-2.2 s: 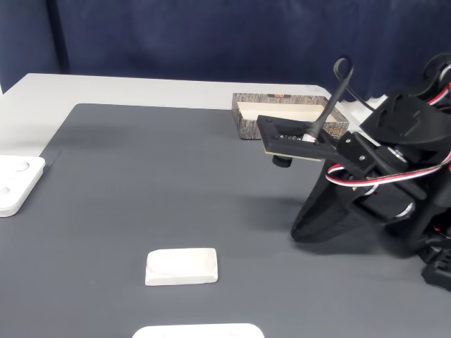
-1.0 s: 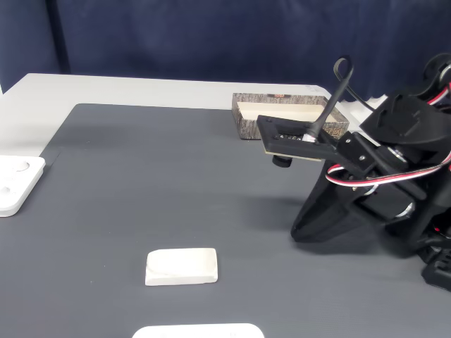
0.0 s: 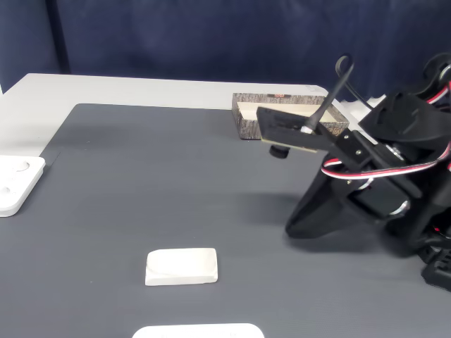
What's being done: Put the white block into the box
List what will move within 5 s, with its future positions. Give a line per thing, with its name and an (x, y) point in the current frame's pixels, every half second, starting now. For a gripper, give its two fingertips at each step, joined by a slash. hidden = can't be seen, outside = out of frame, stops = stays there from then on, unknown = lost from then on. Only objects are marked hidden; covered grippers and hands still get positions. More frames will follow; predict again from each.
gripper: (297, 238)/(297, 238) (291, 241)/(291, 241) (241, 228)/(241, 228) (200, 242)/(200, 241) (178, 249)/(178, 248) (171, 256)/(171, 255) (173, 258)/(174, 234) (186, 252)/(188, 223) (173, 252)/(177, 220) (169, 248)/(173, 216) (171, 254)/(174, 222)

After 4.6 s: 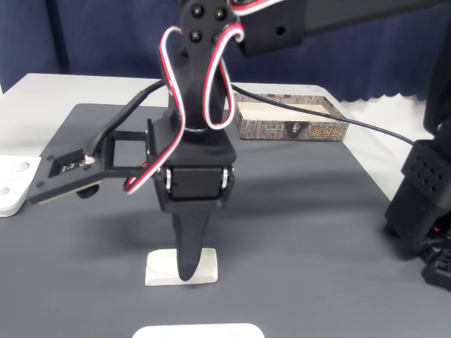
white block: (182, 267) (182, 267) (182, 267) (182, 267) (182, 267) (182, 267) (182, 267) (181, 267) (185, 265) (194, 250) (220, 182)
gripper: (172, 250)/(176, 219) (174, 257)/(177, 225) (170, 257)/(173, 228) (171, 259)/(174, 224) (174, 263)/(178, 228) (179, 269)/(183, 235) (177, 269)/(182, 237) (172, 273)/(176, 250) (173, 276)/(176, 259) (183, 268)/(185, 251) (206, 192)/(212, 181)

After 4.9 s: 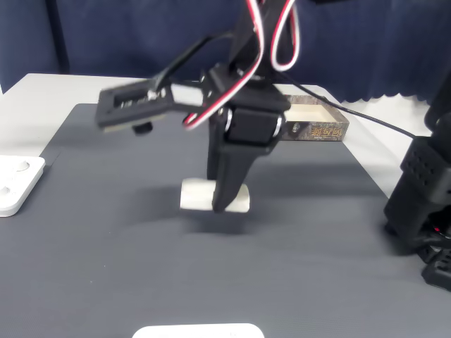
white block: (214, 196) (241, 129) (261, 99) (277, 92) (285, 92) (283, 102) (282, 108) (280, 113) (277, 117) stops
gripper: (204, 210)/(210, 197) (221, 118)/(232, 116) (256, 105)/(269, 108) (277, 65)/(288, 71) (273, 84)/(284, 90) (275, 84)/(283, 91) (272, 96)/(279, 103) (271, 104)/(278, 111) (270, 106)/(278, 112) (266, 103)/(280, 117) (260, 100)/(276, 116)

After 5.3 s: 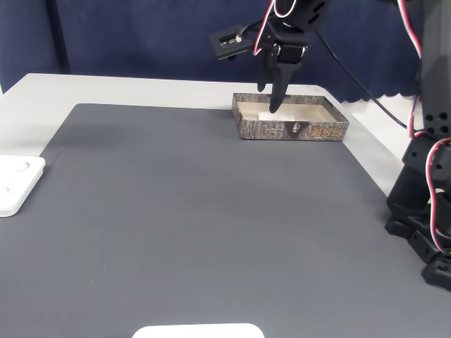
gripper: (255, 84)/(273, 102) (248, 77)/(273, 95) (227, 81)/(262, 97) (202, 106)/(225, 107) (225, 167)/(225, 167) (273, 215)/(273, 215) (291, 235)/(291, 234) (283, 237)/(283, 237) (294, 244)/(293, 243) (302, 248)/(302, 247) (302, 248)/(302, 247)

